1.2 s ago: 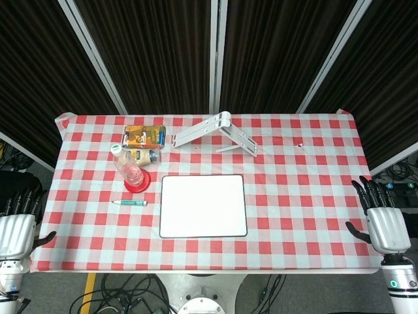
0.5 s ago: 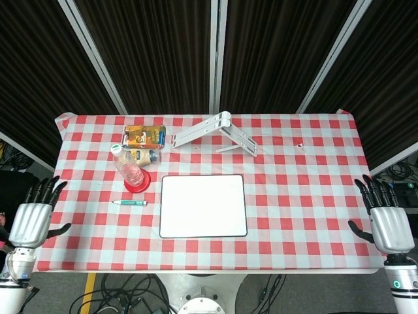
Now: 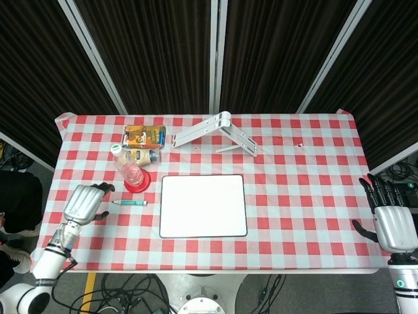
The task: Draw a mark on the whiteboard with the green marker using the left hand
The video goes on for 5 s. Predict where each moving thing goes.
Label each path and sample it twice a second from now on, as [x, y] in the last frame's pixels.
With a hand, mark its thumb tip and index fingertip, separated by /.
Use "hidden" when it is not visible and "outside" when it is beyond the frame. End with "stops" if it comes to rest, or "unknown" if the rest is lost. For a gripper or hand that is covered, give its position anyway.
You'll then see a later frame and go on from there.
green marker: [129, 203] [129, 203] [129, 203] [129, 203] [129, 203] [130, 203] [138, 203] [161, 203] [193, 201] [191, 198] [186, 208]
left robot hand: [108, 213]/[114, 190] [125, 211]/[132, 190] [133, 208]/[138, 196] [136, 207]/[142, 201] [137, 207]/[143, 202] [138, 206]/[145, 201] [145, 206]/[150, 199] [166, 204]/[168, 196] [199, 202]/[201, 194] [197, 200]/[199, 192] [192, 210]/[194, 202]
right robot hand: [353, 220]/[360, 179] [354, 221]/[361, 179] [357, 222]/[365, 179] [363, 218]/[373, 176] [363, 219]/[374, 177] [363, 219]/[374, 177] [362, 219]/[372, 177] [360, 220]/[369, 177] [357, 220]/[364, 177] stops

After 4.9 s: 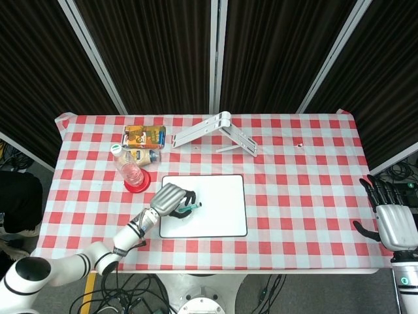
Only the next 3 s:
green marker: [185, 209] [188, 207] [187, 205] [203, 214] [185, 203] [146, 200] [136, 205]
left robot hand: [191, 211]/[193, 203] [194, 209]/[195, 201] [193, 206]/[194, 198] [210, 216]/[211, 208] [192, 205]/[194, 196] [150, 203]/[156, 190] [136, 207]/[144, 184]
right robot hand: [354, 221]/[361, 179] [359, 222]/[366, 179] [359, 221]/[366, 179] [364, 222]/[374, 180] stops

